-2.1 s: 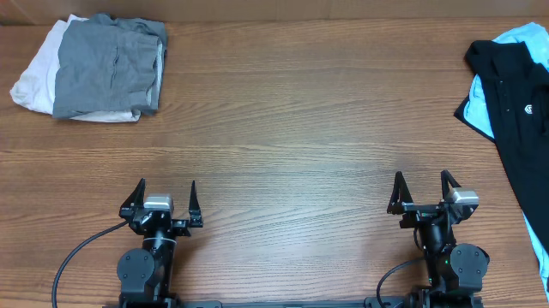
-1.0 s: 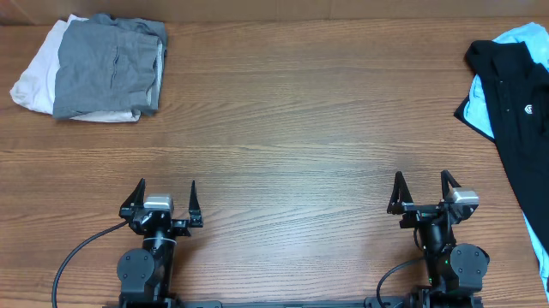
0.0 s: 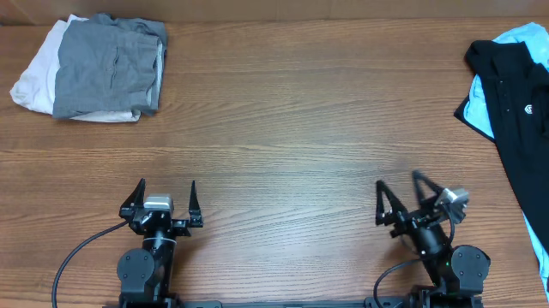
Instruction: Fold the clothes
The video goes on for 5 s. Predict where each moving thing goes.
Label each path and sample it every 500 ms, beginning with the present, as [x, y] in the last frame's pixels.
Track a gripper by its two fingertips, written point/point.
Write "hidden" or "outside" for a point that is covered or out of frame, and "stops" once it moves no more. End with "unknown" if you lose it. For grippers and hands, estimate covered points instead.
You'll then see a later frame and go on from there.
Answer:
robot's right gripper: [378, 182]/[412, 172] [382, 193]/[402, 169] [427, 89]/[471, 93] [445, 68]/[492, 77] [528, 76]/outside [522, 70]/outside [536, 74]/outside [529, 87]/outside [533, 84]/outside [539, 93]/outside outside

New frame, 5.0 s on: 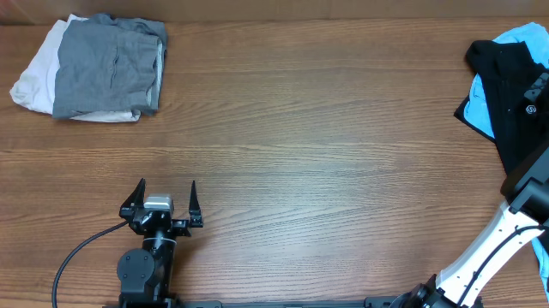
black t-shirt: [528, 130] [528, 125] [508, 107] [404, 104] [301, 102] [259, 101] stops
robot's left gripper: [144, 181]/[191, 181] [144, 181]/[191, 181] [144, 181]/[191, 181] [144, 181]/[191, 181] [144, 181]/[191, 181] [144, 181]/[191, 181] [146, 175]/[194, 178] [165, 163]/[214, 183] [177, 141]/[219, 145] [168, 152]/[206, 138] [164, 162]/[196, 145]
robot's right gripper: outside outside [460, 18]/[460, 18] [257, 44]/[258, 44] [219, 78]/[256, 73] [371, 58]/[416, 71] [376, 58]/[421, 72] stops

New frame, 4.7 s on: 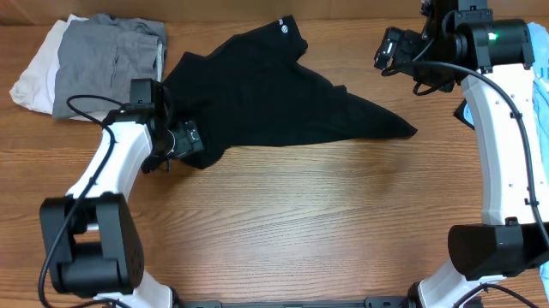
black t-shirt: [259, 101] [259, 101] [259, 101] [259, 101] [259, 101] [259, 101] [259, 101] [259, 101] [263, 98] [279, 108] [310, 167]
robot's left gripper: [161, 161]/[196, 144] [164, 157]/[195, 141] [178, 156]/[186, 151] [181, 157]/[181, 157] [179, 159]/[180, 159] [178, 161]/[180, 159] [178, 161]/[180, 159] [179, 160]/[179, 160] [174, 157]/[174, 156] [148, 124]/[148, 124] [109, 131]/[109, 130]
robot's right gripper: [376, 61]/[420, 75] [375, 65]/[418, 79] [368, 72]/[409, 87] [327, 78]/[355, 88] [323, 81]/[350, 89] [325, 82]/[352, 90] [329, 86]/[346, 91] [338, 89]/[338, 89] [358, 78]/[358, 78] [421, 51]/[422, 51] outside

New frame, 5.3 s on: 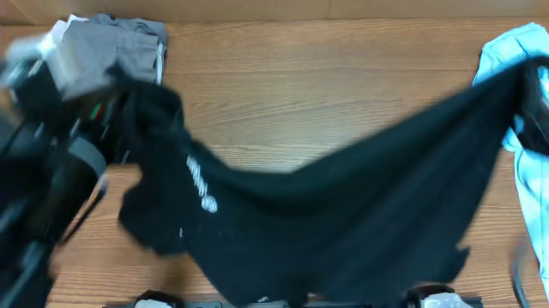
black t-shirt: [330, 210] [290, 60] [293, 72] [309, 111] [312, 111] [312, 111] [312, 111] [310, 112] [306, 115] stops
robot's left gripper: [126, 82]/[127, 82] outside [128, 55]/[133, 54] [205, 119]/[205, 119] [266, 144]/[289, 147] [260, 173]/[280, 174] [257, 190]/[270, 190] [252, 198]/[252, 198] [218, 189]/[219, 189] [215, 185]/[216, 185] [215, 185]/[216, 185]
robot's right gripper: [523, 59]/[523, 59] outside [482, 34]/[482, 34] [413, 95]/[449, 122] [426, 95]/[462, 122] [424, 104]/[461, 131] [425, 103]/[461, 129] [423, 111]/[458, 137] [400, 145]/[430, 169] [381, 177]/[399, 191] [393, 178]/[394, 178]

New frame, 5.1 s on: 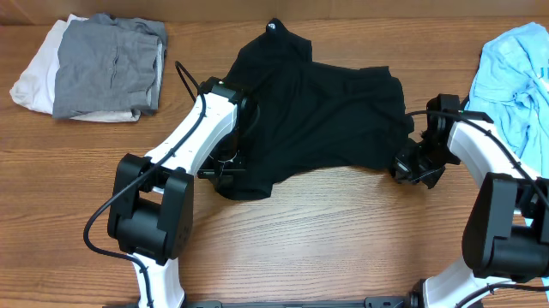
black t-shirt: [304, 117] [300, 121] [295, 126] [305, 149] [316, 163] [316, 163] [316, 163] [318, 161] [327, 155] stops
robot's left gripper: [215, 185]/[216, 185] [191, 179]/[191, 179] [187, 188]/[187, 188] [194, 193]/[199, 193] [199, 161]/[227, 160] [233, 148]/[248, 148] [230, 152]/[253, 152] [226, 152]/[256, 152] [232, 142]/[261, 142] [260, 110]/[279, 111] [278, 94]/[278, 94]
robot's right gripper: [397, 179]/[397, 179] [451, 143]/[451, 143] [452, 157]/[452, 157] [464, 186]/[469, 190] [436, 154]/[469, 185] [407, 133]/[410, 136] [399, 136]/[400, 137] [407, 125]/[408, 126] [443, 121]/[443, 121] [470, 95]/[476, 101] [392, 101]/[392, 101]

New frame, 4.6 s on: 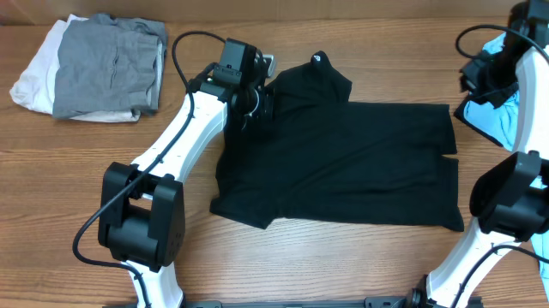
black t-shirt: [330, 153] [330, 153] [330, 153] [330, 152] [330, 152] [297, 136] [255, 117] [241, 109] [246, 109] stops
robot's left gripper: [265, 103]/[278, 104] [279, 101]/[279, 101] [286, 82]/[286, 83] [284, 89]/[284, 89] [282, 80]/[282, 80] [259, 74]/[259, 74] [166, 74]/[186, 63] [169, 53]/[203, 40] [199, 83]/[235, 71] [211, 84]/[248, 74] [211, 84]/[248, 74]
robot's right gripper: [460, 93]/[464, 97] [380, 104]/[380, 104] [354, 123]/[354, 123] [350, 128]/[350, 128] [351, 128]/[351, 128] [351, 128]/[351, 128] [346, 134]/[352, 135] [338, 84]/[372, 92] [332, 73]/[359, 81] [329, 89]/[348, 93] [330, 88]/[348, 92]

